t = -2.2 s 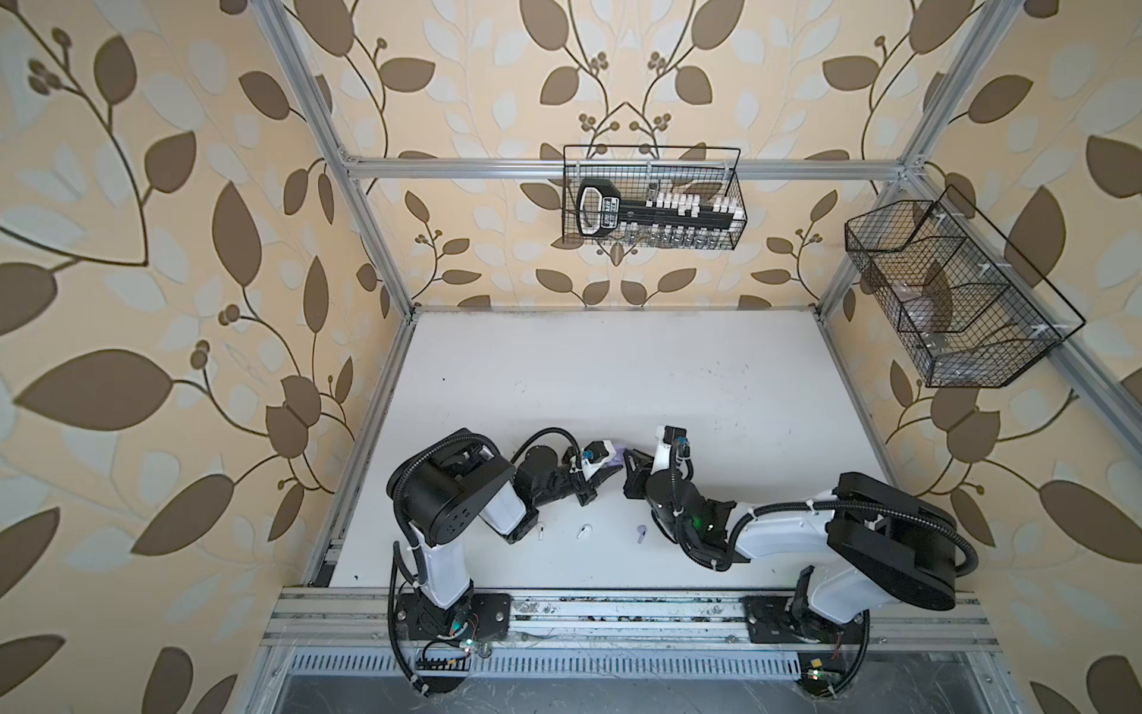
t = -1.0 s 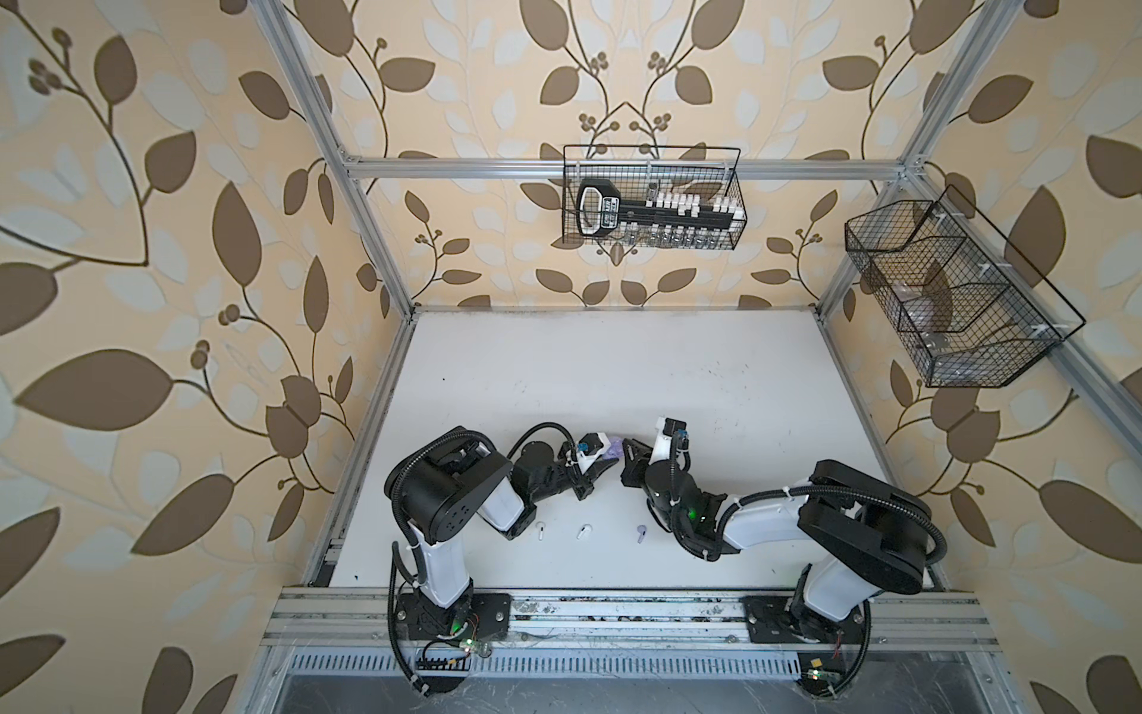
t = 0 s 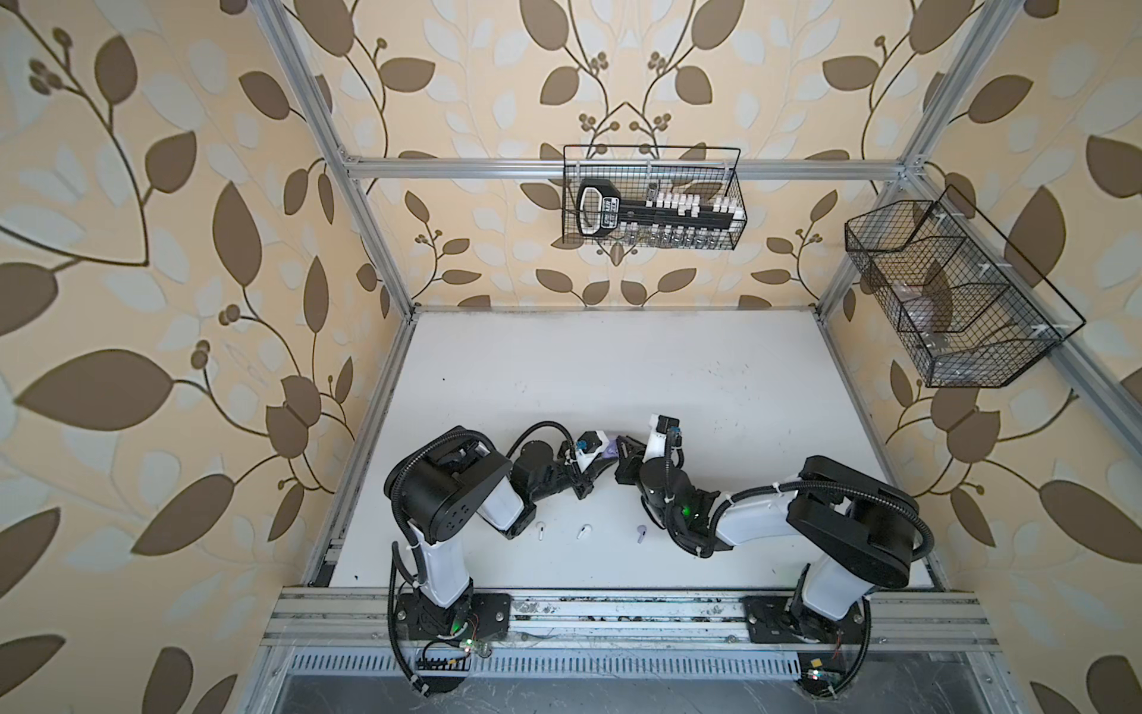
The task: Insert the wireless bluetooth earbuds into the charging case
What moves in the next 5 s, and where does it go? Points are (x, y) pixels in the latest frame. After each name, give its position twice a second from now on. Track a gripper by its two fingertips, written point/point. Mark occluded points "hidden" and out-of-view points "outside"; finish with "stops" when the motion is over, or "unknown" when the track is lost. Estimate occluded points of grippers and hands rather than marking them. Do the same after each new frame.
right gripper: (616, 441)/(621, 436) (614, 443)/(619, 437) (612, 443)/(619, 437) (618, 441)/(625, 434) (627, 456)/(634, 449) (630, 488)/(636, 481) (622, 511)/(627, 504) (611, 522)/(616, 514) (607, 522)/(612, 514) stops

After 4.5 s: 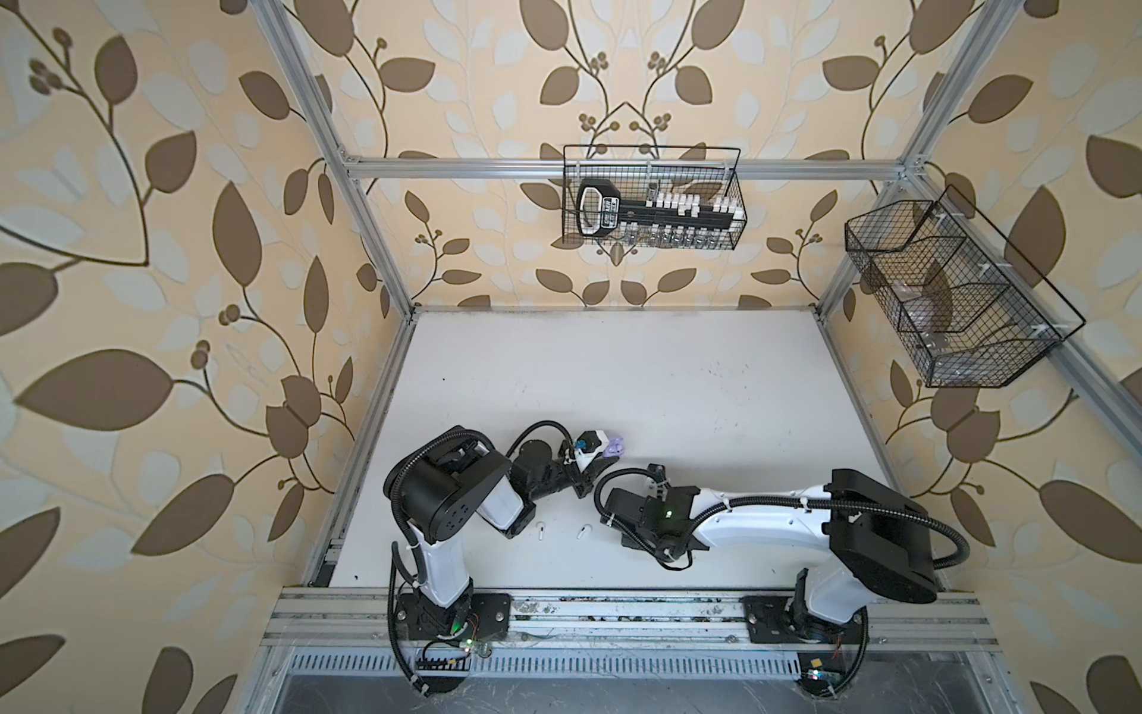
right gripper: (603, 523)/(608, 514) (599, 522)/(605, 513) (596, 521)/(602, 512) (592, 519)/(600, 511) (592, 519)/(600, 511) (592, 519)/(600, 511) (594, 521)/(601, 512) (605, 525)/(613, 518) (622, 531)/(633, 527) (629, 534)/(641, 531) (632, 535)/(645, 532)

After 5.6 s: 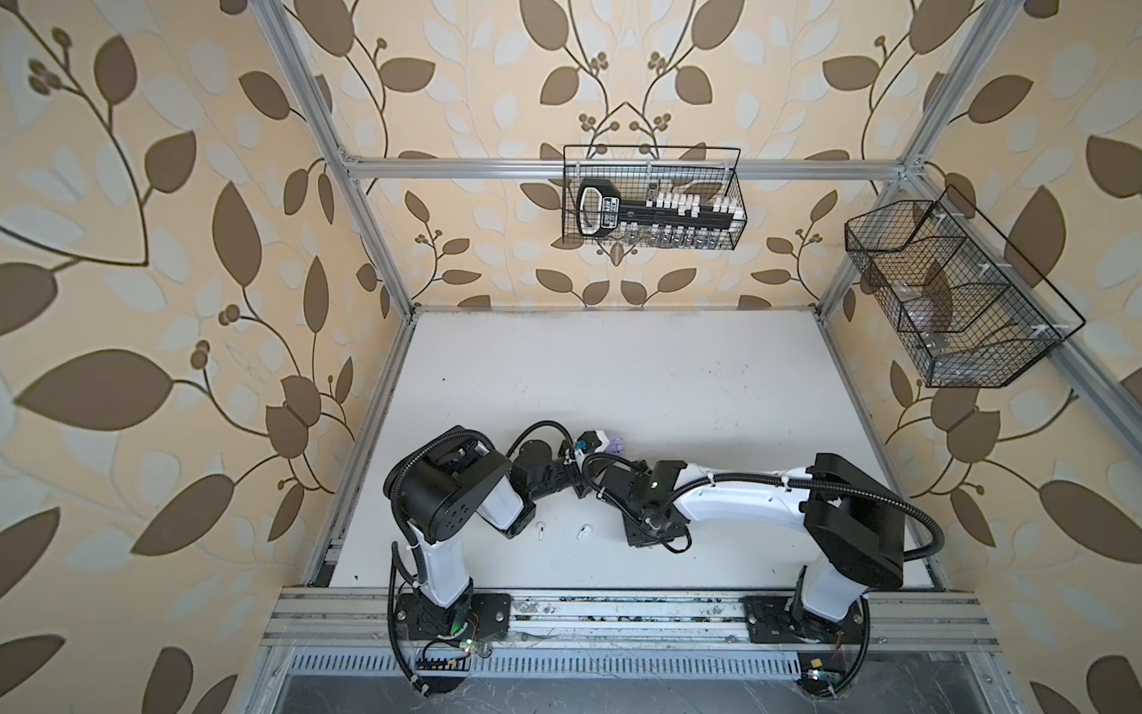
right gripper: (633, 535)/(646, 532) (636, 535)/(644, 532) (637, 533)/(642, 532) (635, 528)/(640, 526) (630, 498)/(636, 495) (634, 477)/(640, 474) (631, 456)/(636, 452) (620, 447)/(626, 442) (612, 444)/(617, 440) stops

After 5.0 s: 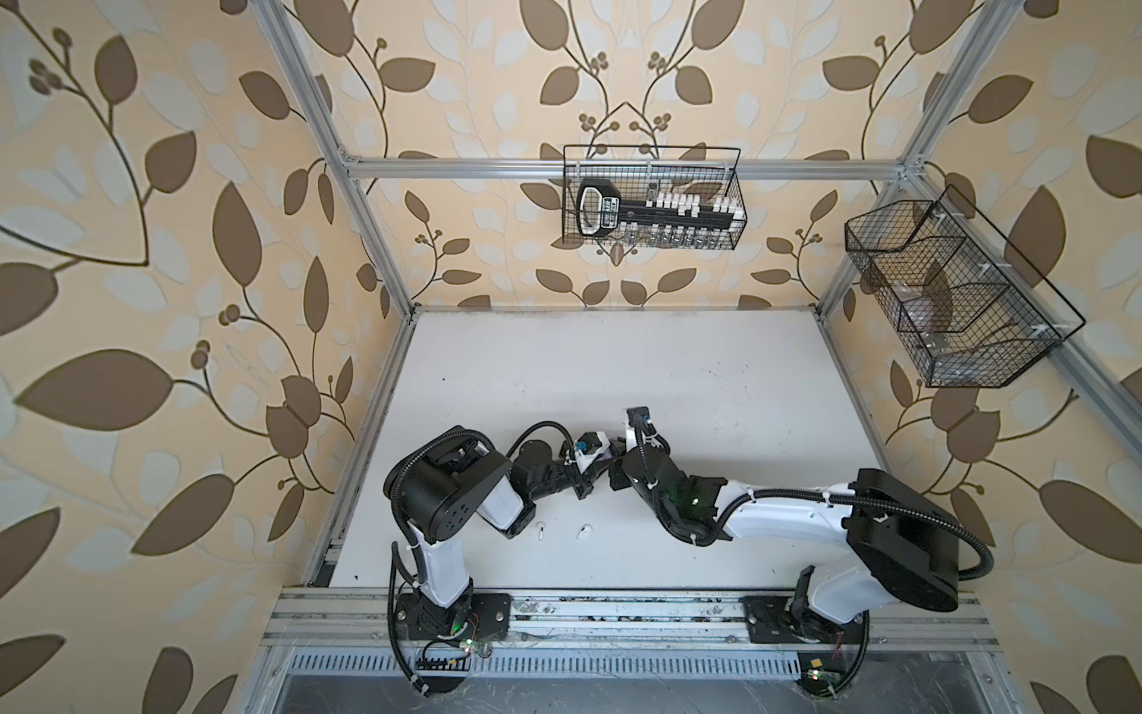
purple charging case: (612, 448) (612, 448) (612, 448) (612, 449) (612, 450) (612, 450) (612, 450) (614, 455) (620, 466) (626, 478) (628, 483)
left gripper: (607, 443)/(617, 459) (607, 443)/(617, 459) (607, 443)/(617, 459) (607, 444)/(617, 460) (607, 444)/(617, 461) (607, 444)/(618, 461) (607, 444)/(620, 461) (611, 449)/(622, 465) (618, 460)/(626, 477) (625, 471)/(630, 489) (626, 475)/(632, 493)
right gripper: (610, 443)/(616, 439) (612, 446)/(617, 443) (610, 446)/(616, 443) (610, 448)/(616, 444) (609, 451)/(616, 445) (611, 452)/(618, 446) (622, 452)/(631, 445) (630, 450)/(640, 442) (623, 450)/(634, 442) (616, 450)/(628, 441) (612, 460)/(624, 449)

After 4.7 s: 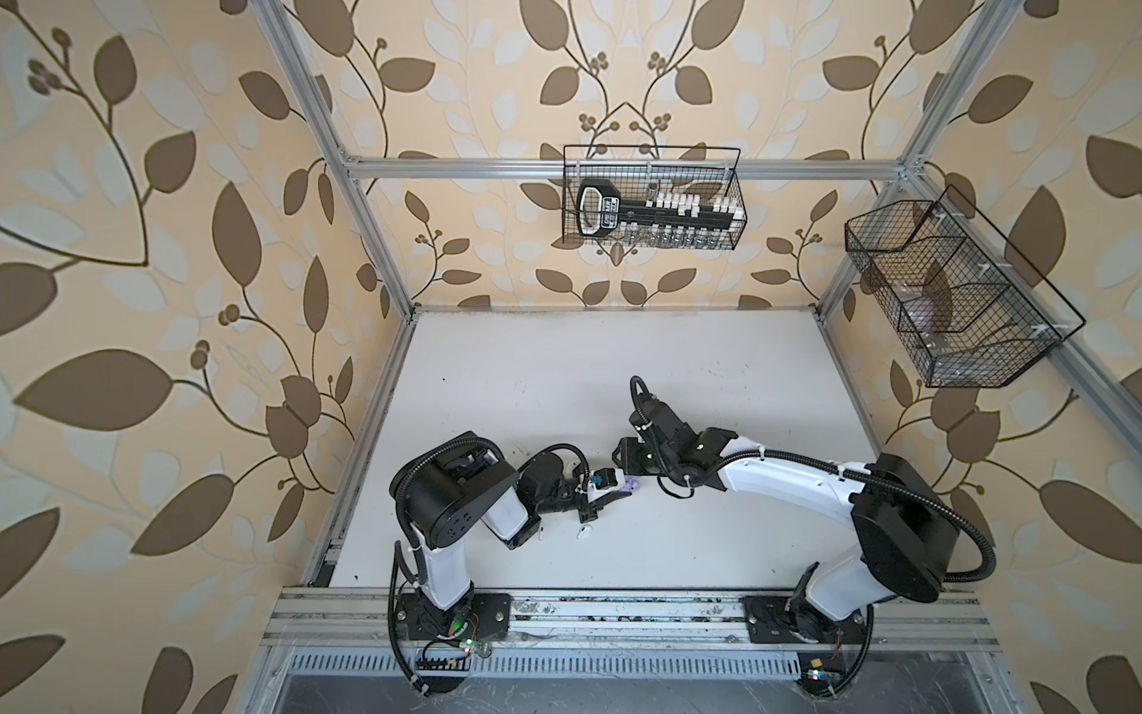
purple charging case: (628, 482) (628, 484) (628, 485) (627, 486) (626, 486) (625, 485) (627, 482) (635, 462) (669, 418) (674, 416) hidden
left gripper: (626, 475)/(632, 493) (626, 475)/(632, 493) (626, 476)/(632, 494) (626, 477)/(632, 494) (626, 477)/(631, 495) (625, 476)/(630, 495) (625, 474)/(630, 492) (633, 455)/(641, 471) (664, 412)/(674, 427) stops
right gripper: (612, 457)/(625, 446) (612, 462)/(623, 451) (613, 464)/(624, 454) (615, 467)/(626, 456) (618, 469)/(628, 459) (619, 471)/(628, 462) (633, 467)/(644, 458) (691, 482)/(703, 473) (692, 502)/(717, 494) (674, 521)/(705, 509) (680, 523)/(710, 509)

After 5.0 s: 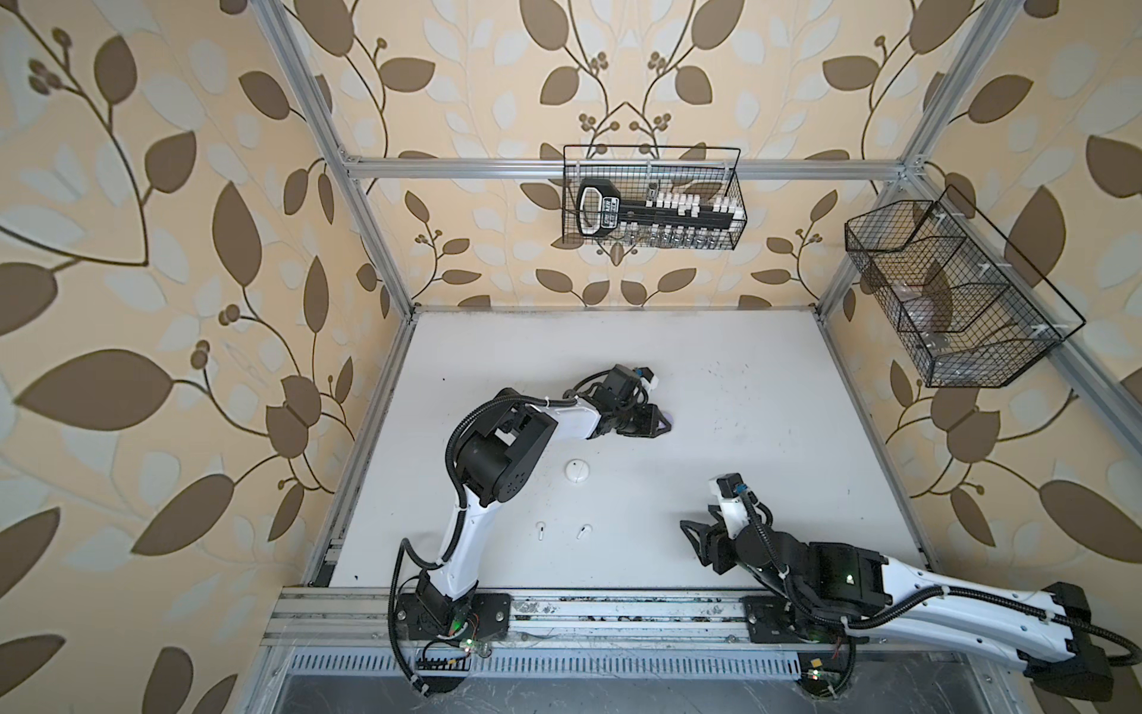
left gripper: (664, 414)/(673, 428) (666, 412)/(674, 427) (667, 409)/(674, 424) (667, 407)/(674, 422) (665, 408)/(672, 424) (657, 407)/(666, 422) (636, 388)/(645, 401) (597, 376)/(605, 387) (551, 373)/(558, 380) (522, 374)/(528, 381) (509, 376)/(516, 383)
right gripper: (680, 523)/(710, 509) (682, 521)/(712, 507) (682, 521)/(712, 507) (682, 521)/(712, 507) (682, 521)/(712, 507) (682, 521)/(712, 507) (676, 522)/(707, 509) (646, 513)/(673, 500) (598, 500)/(620, 485) (566, 491)/(588, 475) (553, 479)/(576, 464)

